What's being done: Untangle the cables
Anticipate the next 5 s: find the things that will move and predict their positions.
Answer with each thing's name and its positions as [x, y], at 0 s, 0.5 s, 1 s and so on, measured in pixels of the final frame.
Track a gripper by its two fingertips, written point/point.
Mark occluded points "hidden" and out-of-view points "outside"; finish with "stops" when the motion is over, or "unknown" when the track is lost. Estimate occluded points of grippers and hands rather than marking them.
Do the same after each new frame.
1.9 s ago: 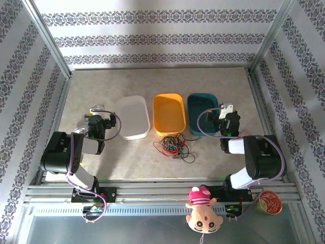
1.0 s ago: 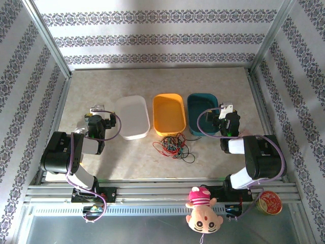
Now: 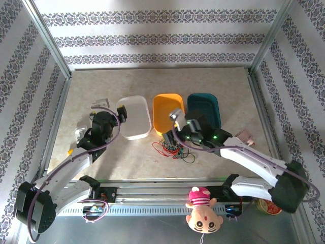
red cable: [167, 147] [167, 147] [168, 141] [170, 135] [171, 132] [172, 131] [174, 131] [177, 130] [183, 125] [192, 123] [203, 120]
red cable: [172, 145] [172, 145] [171, 143] [170, 141] [171, 139] [174, 139] [177, 138] [178, 138] [175, 136] [172, 137] [172, 139]
red cable: [171, 147] [171, 147] [171, 145] [171, 142] [172, 140] [175, 140] [178, 139] [179, 139] [175, 138] [172, 139] [169, 140]
black cable: [184, 155] [184, 155] [180, 156] [176, 158] stops
robot's left gripper: [101, 110]/[120, 106] [113, 127]/[131, 123] [132, 129]/[149, 131] [147, 136]/[160, 143] [158, 141]/[170, 151] [165, 139]/[177, 149] [168, 136]/[180, 147] [172, 140]/[176, 143] [167, 140]/[167, 140] [161, 140]/[161, 140] [156, 142]/[156, 142]
robot's right gripper: [164, 132]/[175, 124] [158, 148]/[161, 144] [162, 131]/[162, 131] [170, 125]/[170, 125] [168, 123]/[168, 123] [169, 122]/[169, 122] [170, 121]/[170, 121] [170, 119]/[170, 119] [195, 109]/[195, 109] [221, 105]/[221, 105] [250, 96]/[250, 96]

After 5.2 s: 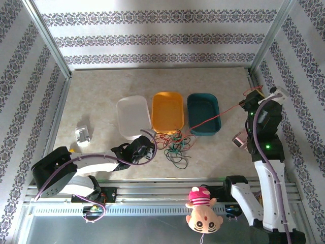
red cable: [206, 119] [208, 111] [222, 92] [231, 86] [212, 104] [203, 114] [199, 115] stops
red cable: [172, 139] [169, 138] stops
green cable: [175, 144] [172, 143] [167, 143] [166, 144] [167, 144] [168, 144] stops
robot's left gripper: [153, 144]/[153, 144] [149, 143]/[149, 143] [144, 145]/[144, 145] [147, 146]/[147, 146] [148, 145]/[148, 145] stops
robot's right gripper: [255, 91]/[255, 91] [239, 85]/[239, 85] [260, 60]/[260, 60] [249, 54]/[249, 54] [221, 87]/[221, 87] [213, 96]/[213, 96] [207, 109]/[207, 109] [199, 106]/[206, 109] [194, 106]/[202, 109] [188, 115]/[195, 118] [191, 110]/[197, 115]

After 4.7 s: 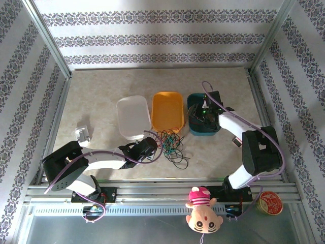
red cable: [198, 116] [198, 115] [198, 115] [199, 114] [200, 114] [200, 114] [207, 102] [207, 101] [204, 107] [201, 114] [201, 115]
robot's right gripper: [190, 113]/[197, 116] [191, 110]/[196, 115] [193, 110]/[193, 110] [198, 103]/[198, 103] [207, 103]/[212, 108] [210, 114]/[210, 114] [217, 93]/[217, 93] [219, 77]/[219, 77] [206, 109]/[206, 109] [200, 114]/[202, 115] [209, 102]/[217, 107]

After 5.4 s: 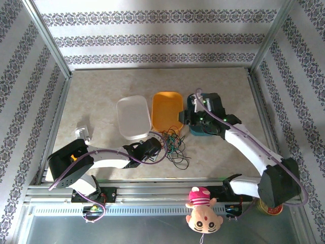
red cable: [169, 137] [169, 137] [175, 128] [179, 124] [178, 125] [181, 122] [185, 118] [192, 112] [192, 109] [188, 104] [194, 102]
red cable: [167, 140] [167, 140] [168, 137] [169, 134] [170, 137] [171, 135] [173, 134] [185, 124] [194, 120] [189, 131] [189, 143]
black cable: [173, 142] [173, 142] [176, 141] [178, 141] [180, 143] [179, 142] [178, 141] [183, 138] [185, 136] stops
green cable: [171, 144] [172, 144] [173, 142] [173, 140] [174, 142] [172, 141] [169, 141] [174, 135] [182, 131] [181, 134] [181, 137]
robot's left gripper: [154, 146]/[154, 146] [154, 146]/[154, 146] [155, 146]/[155, 146] [158, 144]/[160, 146] [155, 146]/[164, 154] [171, 137]/[175, 140] [161, 137]/[161, 137] [145, 145]/[145, 145] [155, 136]/[163, 141] [156, 132]/[164, 137] [155, 132]/[163, 137]
robot's right gripper: [179, 116]/[186, 116] [176, 130]/[176, 130] [189, 109]/[189, 109] [194, 106]/[194, 106] [184, 109]/[184, 109] [183, 109]/[183, 109] [195, 103]/[195, 103] [222, 94]/[222, 94] [202, 94]/[202, 94] [192, 96]/[192, 96] [209, 75]/[209, 75]

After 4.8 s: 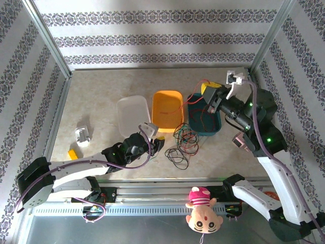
red cable: [189, 100] [204, 106] [204, 113] stops
red cable: [189, 143] [189, 143] [189, 143] [189, 143] [190, 141] [190, 137] [190, 133] [203, 112] [205, 109] [201, 113] [203, 112]
black cable: [185, 138] [185, 138] [185, 138] [185, 138] [185, 138] [185, 137] [185, 137] [179, 141] [176, 141] [173, 139] [169, 131]
green cable: [181, 137] [181, 137] [181, 137] [181, 137] [181, 137] [181, 138] [180, 138] [170, 144] [165, 145] [161, 145] [155, 146]
robot's left gripper: [155, 132]/[163, 137] [154, 133]/[162, 138] [154, 136]/[162, 141] [155, 136]/[164, 141] [163, 134]/[171, 139] [174, 128]/[181, 132] [179, 130]/[179, 130] [169, 133]/[169, 133] [161, 133]/[161, 133] [162, 130]/[162, 130] [167, 118]/[167, 118]
robot's right gripper: [202, 85]/[202, 85] [214, 90]/[214, 90] [211, 114]/[211, 114] [207, 112]/[214, 116] [198, 118]/[207, 120] [190, 133]/[197, 133] [198, 125]/[198, 125] [216, 102]/[216, 102] [213, 106]/[220, 111] [190, 117]/[198, 118] [164, 146]/[170, 143]

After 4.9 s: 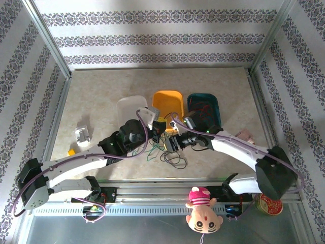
black cable: [170, 132] [166, 125] [168, 123] [168, 123] [168, 123] [168, 116] [170, 110] [172, 109] [171, 108] [168, 106] [165, 105]
green cable: [155, 146] [153, 146] [153, 146] [153, 146] [153, 146] [153, 146] [154, 145] [156, 145] [159, 145] [159, 145] [166, 143]
robot's left gripper: [166, 120]/[166, 120] [159, 106]/[159, 106] [162, 99]/[162, 99] [164, 98]/[164, 98] [165, 102]/[165, 102] [162, 101]/[162, 101] [154, 93]/[154, 93] [163, 92]/[163, 92] [172, 96]/[172, 96] [162, 91]/[173, 95] [164, 130]/[173, 137]
robot's right gripper: [165, 146]/[171, 143] [175, 142]/[183, 141] [176, 132]/[184, 130] [165, 139]/[171, 137] [167, 136]/[172, 132] [175, 142]/[175, 142] [183, 141]/[183, 141] [187, 134]/[187, 134] [188, 136]/[188, 136] [189, 136]/[189, 136] [191, 127]/[191, 127]

